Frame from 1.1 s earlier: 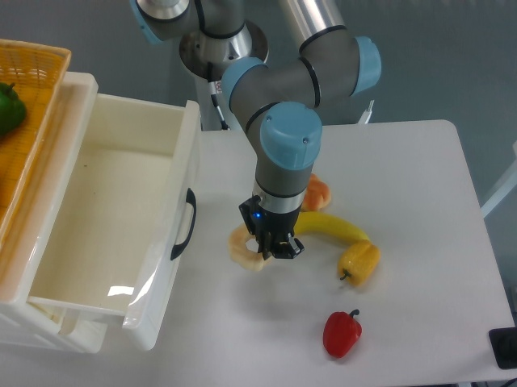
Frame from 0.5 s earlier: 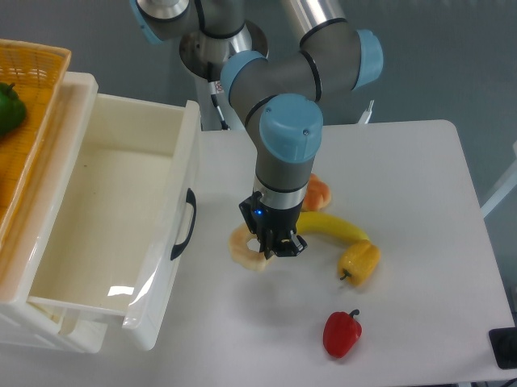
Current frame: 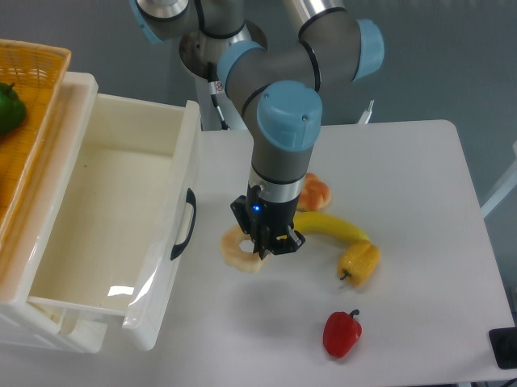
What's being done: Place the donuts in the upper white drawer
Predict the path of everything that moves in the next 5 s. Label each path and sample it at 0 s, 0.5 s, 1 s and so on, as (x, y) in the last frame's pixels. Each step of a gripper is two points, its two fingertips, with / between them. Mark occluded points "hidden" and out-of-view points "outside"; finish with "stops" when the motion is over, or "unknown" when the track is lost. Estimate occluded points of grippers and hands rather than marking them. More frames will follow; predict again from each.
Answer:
tan ring donut: (243, 248) (224, 242) (207, 240) (191, 232) (164, 209) (138, 200) (116, 195) (112, 198) (106, 197) (101, 194) (96, 190)
gripper: (262, 255)/(262, 255) (241, 247)/(241, 247) (228, 245)/(228, 245) (214, 243)/(214, 243) (187, 213)/(187, 213) (155, 194)/(155, 194) (139, 202)/(139, 202) (136, 205)/(136, 205) (128, 207)/(124, 204) (142, 213)/(112, 193) (141, 212)/(111, 192)

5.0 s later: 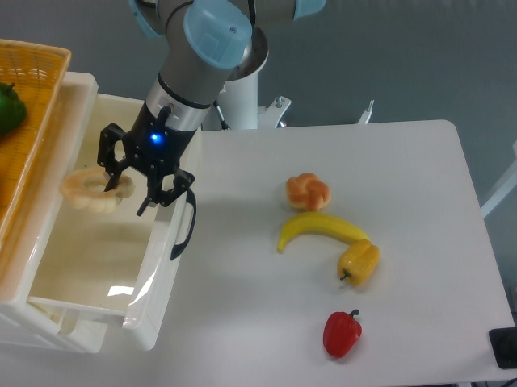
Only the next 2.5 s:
tan ring donut: (96, 190) (107, 203) (134, 272) stops
gripper: (141, 212)/(111, 192) (141, 211)/(110, 191) (142, 211)/(111, 191) (205, 216)/(163, 194) (267, 226)/(213, 200) (312, 226)/(263, 202)

